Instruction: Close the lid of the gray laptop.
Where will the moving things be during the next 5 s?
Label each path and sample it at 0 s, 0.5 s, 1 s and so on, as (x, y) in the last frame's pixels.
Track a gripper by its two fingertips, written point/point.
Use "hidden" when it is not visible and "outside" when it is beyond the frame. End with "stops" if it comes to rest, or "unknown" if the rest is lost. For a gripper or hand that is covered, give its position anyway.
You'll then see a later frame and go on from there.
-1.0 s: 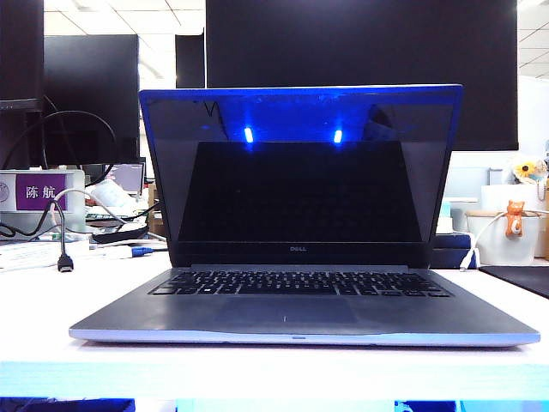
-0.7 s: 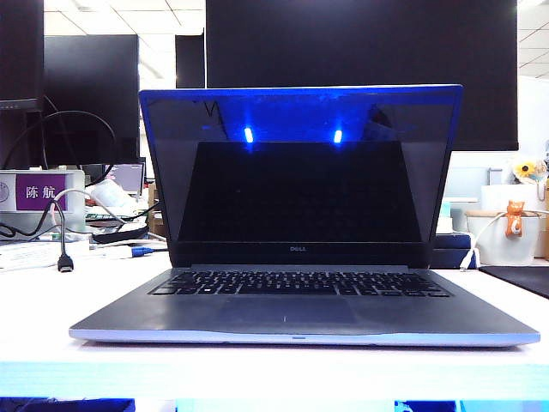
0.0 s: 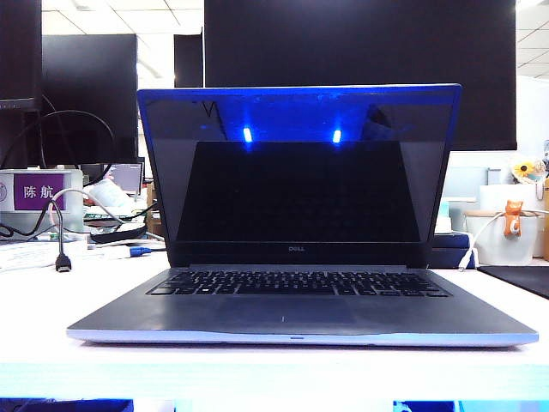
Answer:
gray laptop: (301, 217) (301, 217) (301, 217) (301, 217) (301, 217) (301, 221) (301, 249) (301, 285) (300, 303) stops
left gripper: outside outside outside (132, 29)/(137, 25) (179, 91)/(185, 87) (178, 125)/(184, 120) (194, 178)/(201, 173) (216, 206)/(224, 202) (218, 96)/(226, 92) outside outside
right gripper: outside outside outside (533, 37)/(525, 30) (504, 41)/(497, 34) (496, 38)/(490, 30) (496, 37)/(489, 30) (497, 39)/(490, 31) (501, 42)/(494, 35) outside outside

